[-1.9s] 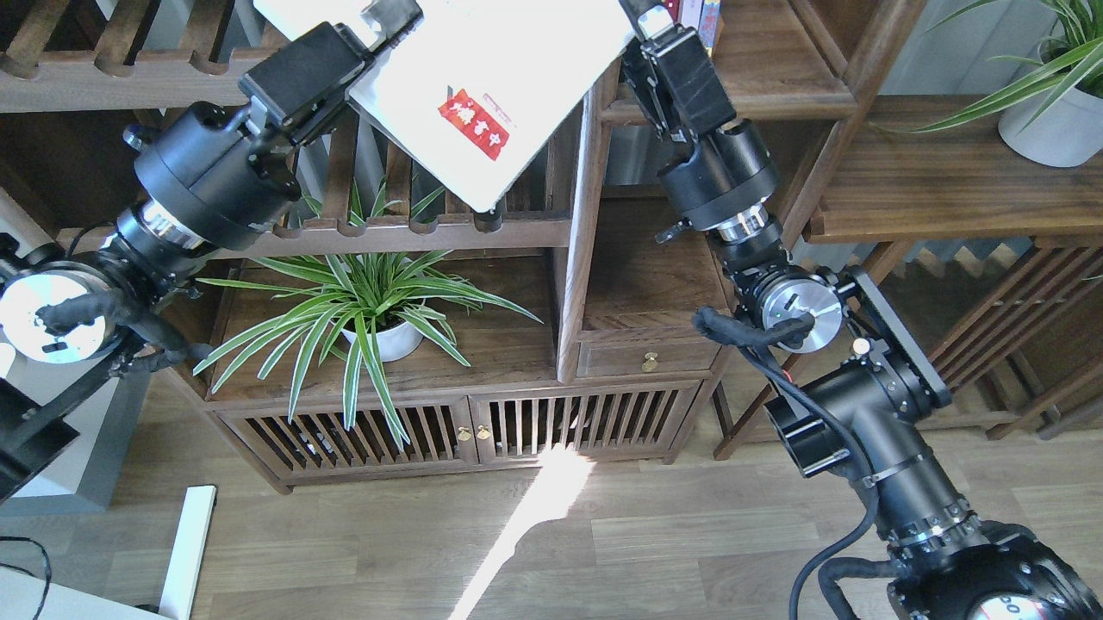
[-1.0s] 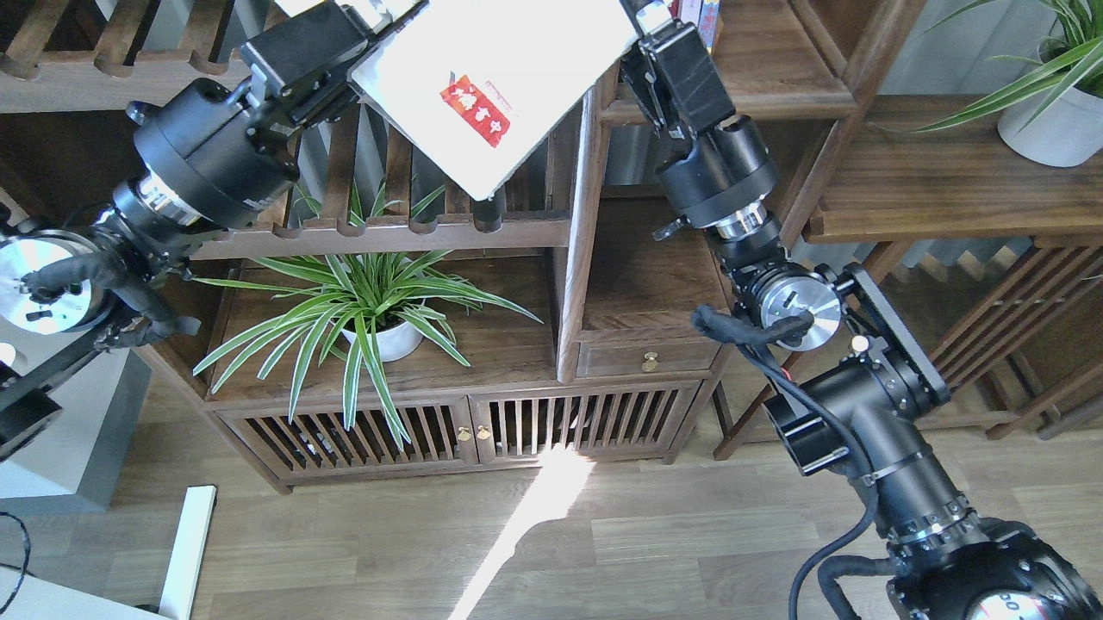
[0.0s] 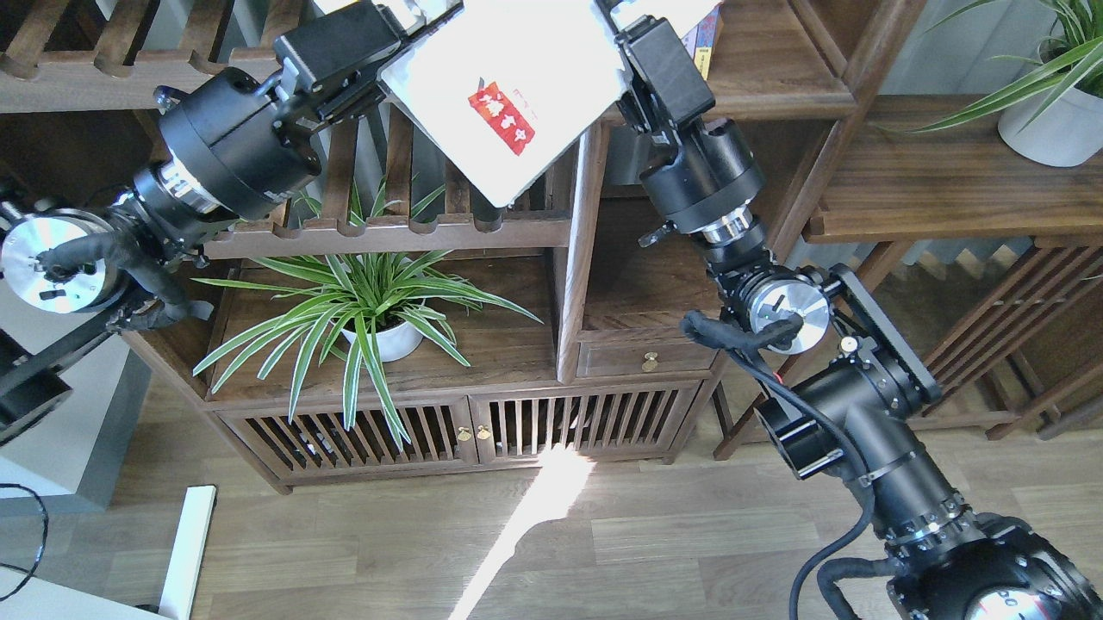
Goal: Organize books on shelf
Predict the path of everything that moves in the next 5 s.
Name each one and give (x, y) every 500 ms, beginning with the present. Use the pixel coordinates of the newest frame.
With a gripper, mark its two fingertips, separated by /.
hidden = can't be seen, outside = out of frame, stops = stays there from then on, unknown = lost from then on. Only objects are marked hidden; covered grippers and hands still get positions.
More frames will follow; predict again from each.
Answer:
white book with red label: (522, 50) (526, 50) (526, 47) (521, 38) (555, 31) (647, 29) (713, 25) (739, 36) (808, 20) (827, 11) (806, 9)
robot's left gripper: (481, 7)/(481, 7) (482, 3)/(485, 9) outside/(506, 69) outside/(418, 68) (156, 9)/(263, 99) (105, 26)/(213, 105) (115, 54)/(218, 130) (117, 59)/(219, 134) (135, 75)/(233, 149) stops
robot's right gripper: outside/(553, 1) outside outside outside outside outside outside outside outside outside outside

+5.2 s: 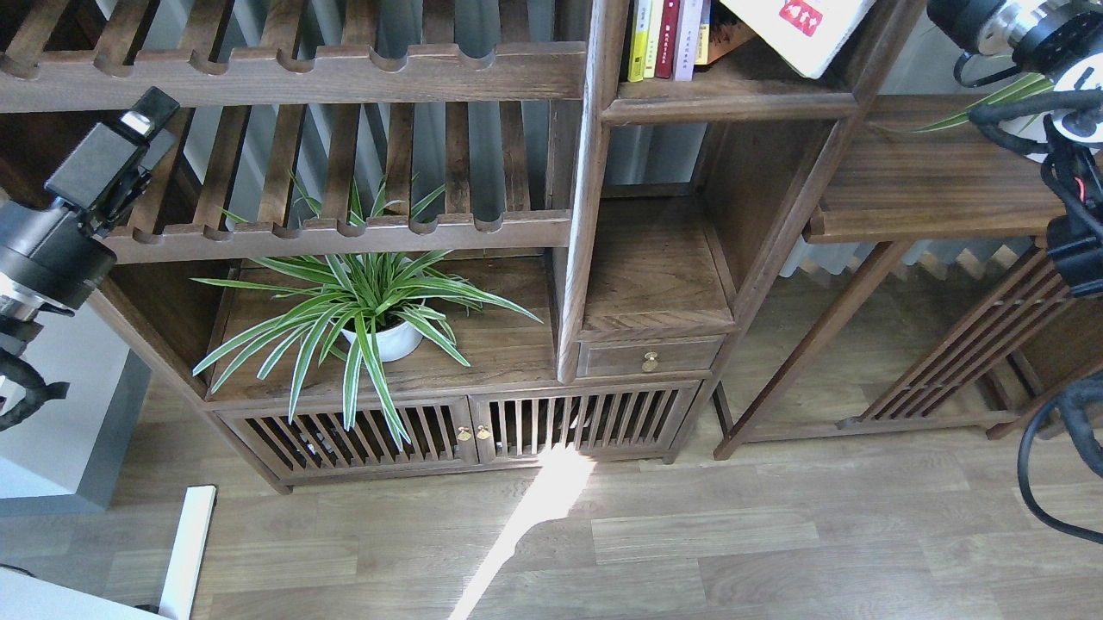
white book with red label: (796, 9) (822, 5) (829, 4) (807, 4) (786, 4) (762, 7) (749, 12) (751, 16) (753, 20) stops
thin blue and yellow book: (703, 24) (703, 22) (706, 21) (717, 16) (727, 14) (727, 19) hidden hidden hidden hidden hidden
robot's left gripper: (138, 79)/(235, 153) (141, 80)/(238, 154) (148, 84)/(243, 157) (157, 93)/(250, 166) (155, 94)/(248, 166) (155, 93)/(249, 166) (160, 101)/(252, 173) (160, 102)/(252, 174) (161, 106)/(252, 177) (175, 106)/(265, 177) (180, 73)/(276, 146)

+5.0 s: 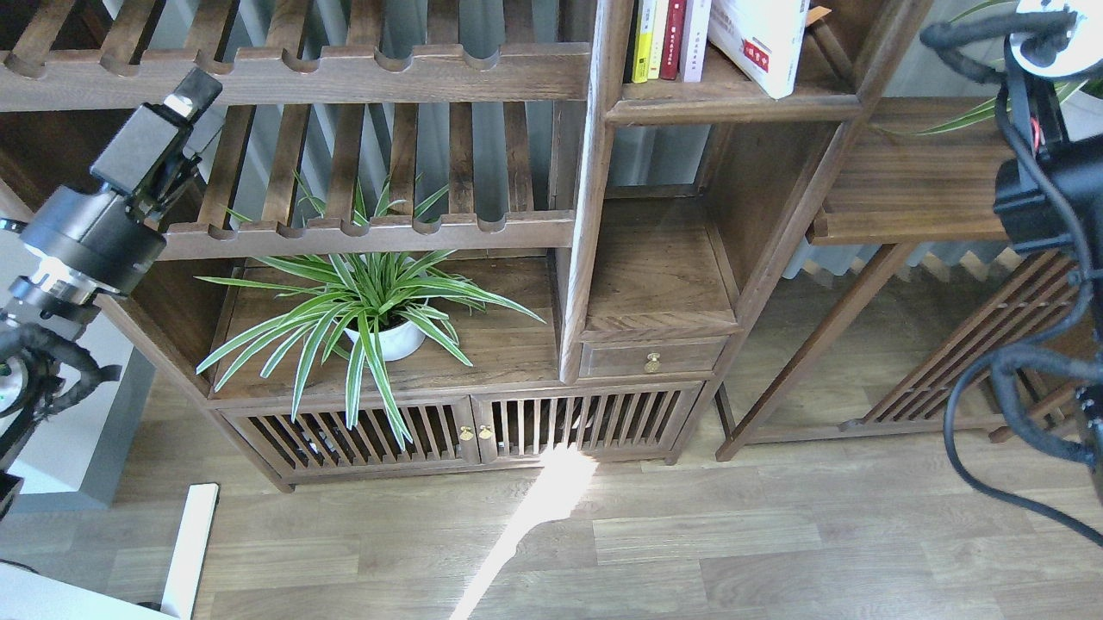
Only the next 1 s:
robot's left gripper: (181, 70)/(277, 143) outside/(337, 0) outside

